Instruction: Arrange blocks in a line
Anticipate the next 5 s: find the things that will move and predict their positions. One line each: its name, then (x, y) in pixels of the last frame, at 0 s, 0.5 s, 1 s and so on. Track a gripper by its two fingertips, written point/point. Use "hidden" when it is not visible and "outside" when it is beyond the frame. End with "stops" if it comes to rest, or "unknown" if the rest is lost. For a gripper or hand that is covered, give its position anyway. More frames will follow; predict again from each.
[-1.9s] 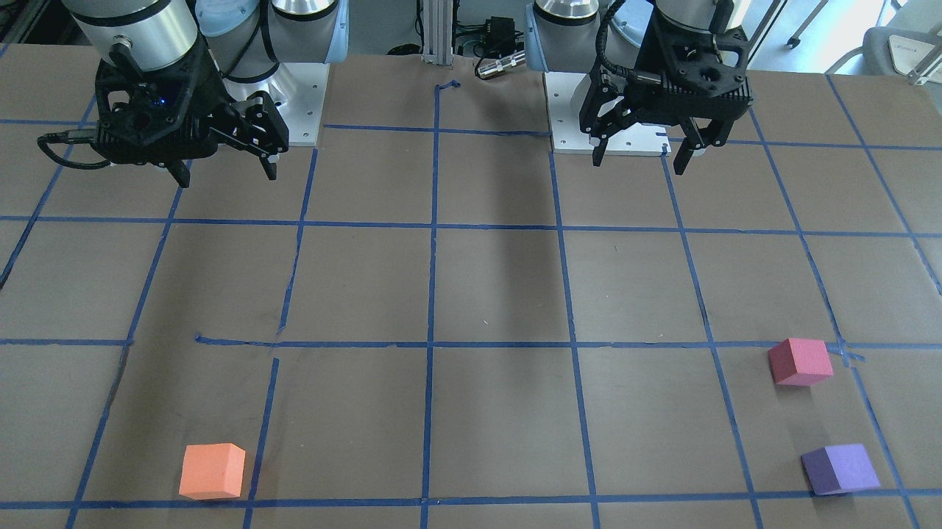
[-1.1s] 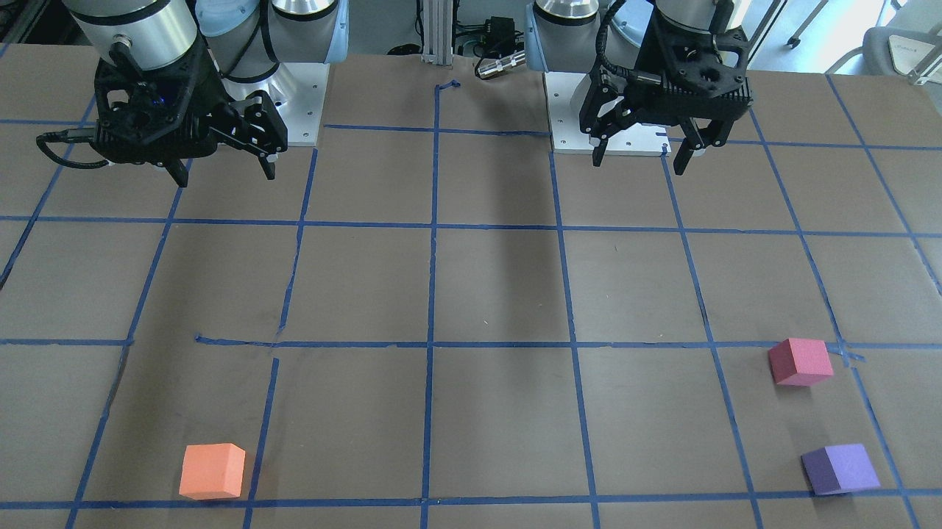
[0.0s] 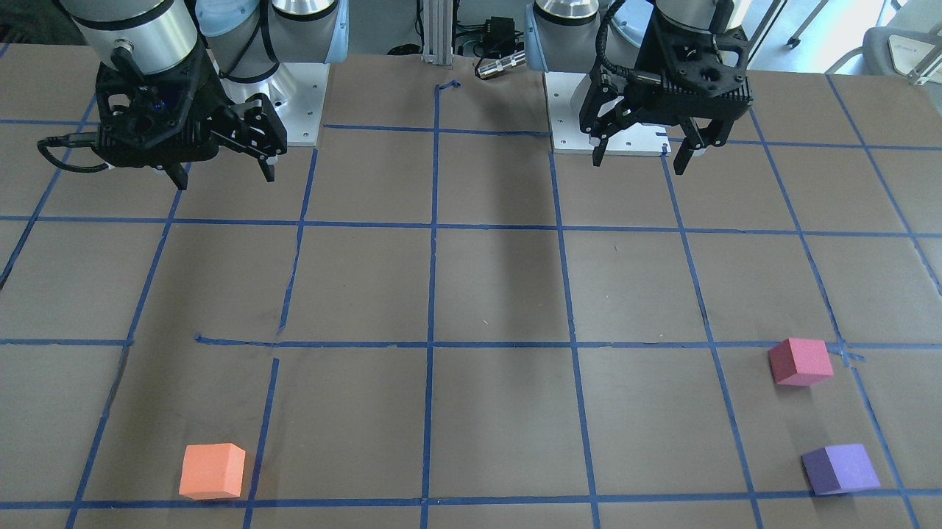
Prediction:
orange block: (212, 470) (212, 470) (212, 470) (212, 470) (212, 470) (212, 470) (212, 470) (212, 470) (216, 471) (230, 474) (268, 468)
robot's right gripper: (266, 177)/(186, 185) (266, 177)/(186, 184) (261, 190)/(183, 196) (243, 273)/(165, 280) (245, 383)/(170, 391) (237, 428)/(165, 437) (225, 450)/(154, 457) (240, 464)/(173, 471) (244, 474)/(181, 481) (229, 482)/(188, 488) (300, 471)/(259, 473)

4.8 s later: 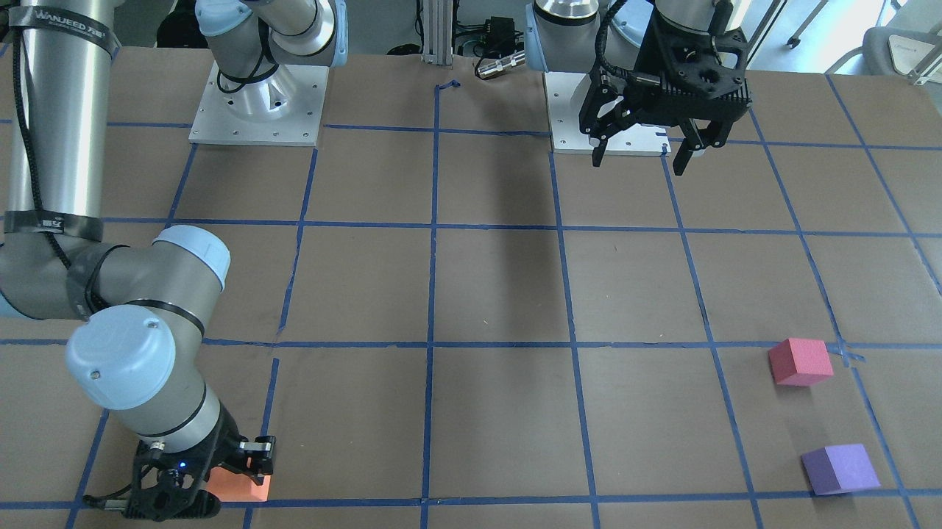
orange block: (238, 476) (316, 456) (394, 436) (440, 416) (449, 406) stops
robot's left gripper: (672, 172)/(598, 164) (673, 172)/(599, 164) (671, 171)/(598, 164) (670, 171)/(597, 164) (671, 171)/(597, 164) (672, 172)/(598, 164) (672, 171)/(599, 164) (666, 179)/(595, 171) (649, 226)/(578, 218) (553, 307)/(490, 299) (484, 373)/(427, 361)
robot's right gripper: (261, 478)/(220, 481) (356, 459)/(317, 458) (432, 428)/(397, 425) (455, 414)/(421, 413) (461, 407)/(428, 406) (462, 406)/(428, 406) (475, 399)/(418, 398) (435, 380)/(369, 378) (290, 314)/(212, 305) (250, 276)/(166, 272) (260, 241)/(180, 238)

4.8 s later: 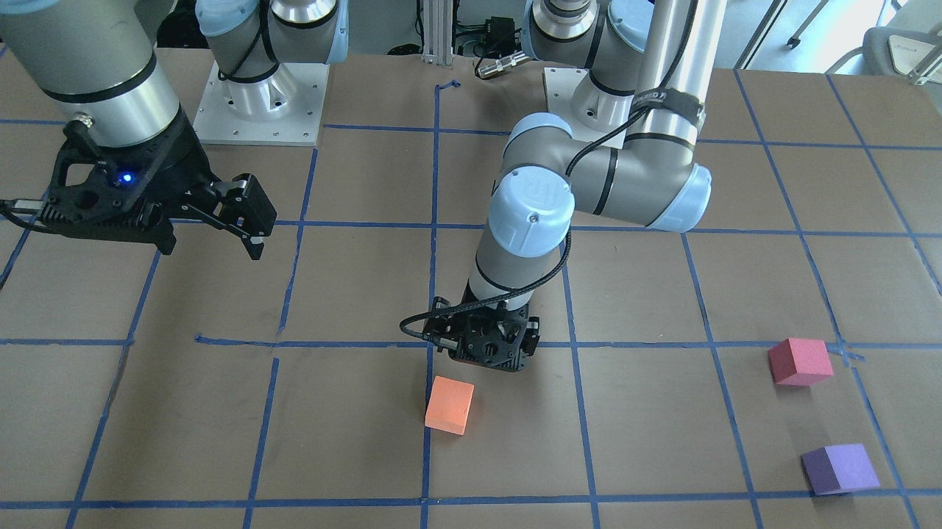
orange block: (449, 406) (444, 409) (439, 412) (502, 419) (627, 432) (786, 402) (835, 394) (851, 395) (845, 399) (835, 403) (824, 408)
robot's left gripper: (504, 354)/(445, 344) (472, 389)/(418, 375) (461, 408)/(411, 393) (482, 420)/(448, 412) (628, 427)/(590, 422) (801, 397)/(765, 393) (857, 382)/(824, 377) (857, 392)/(826, 388) (850, 406)/(820, 402) (838, 407)/(809, 404) (830, 407)/(803, 405)
robot's right gripper: (256, 256)/(173, 253) (262, 229)/(183, 226) (262, 223)/(183, 223) (264, 214)/(185, 215) (266, 212)/(188, 214) (265, 212)/(187, 213) (265, 207)/(186, 209) stops

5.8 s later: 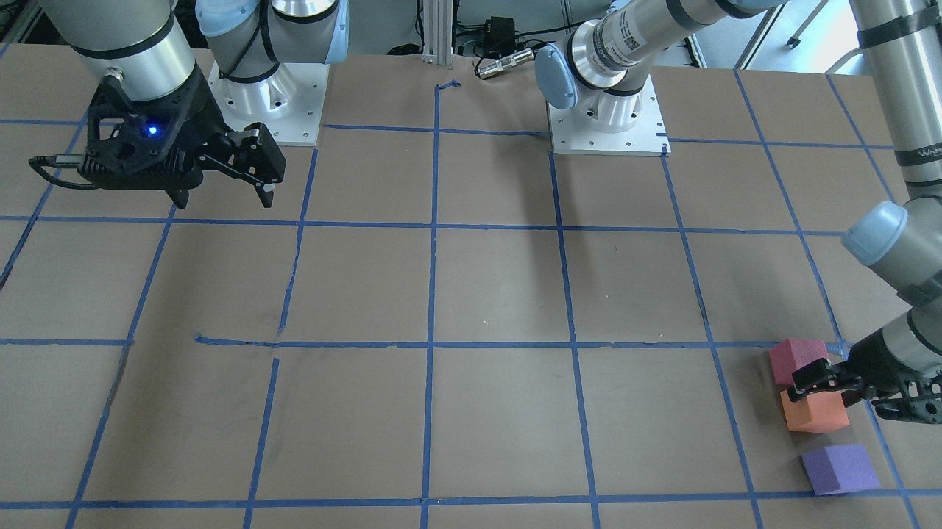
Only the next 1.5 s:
robot's left gripper: (837, 403)/(791, 398) (846, 382)/(790, 374) (743, 325)/(673, 315) (623, 261)/(550, 250)

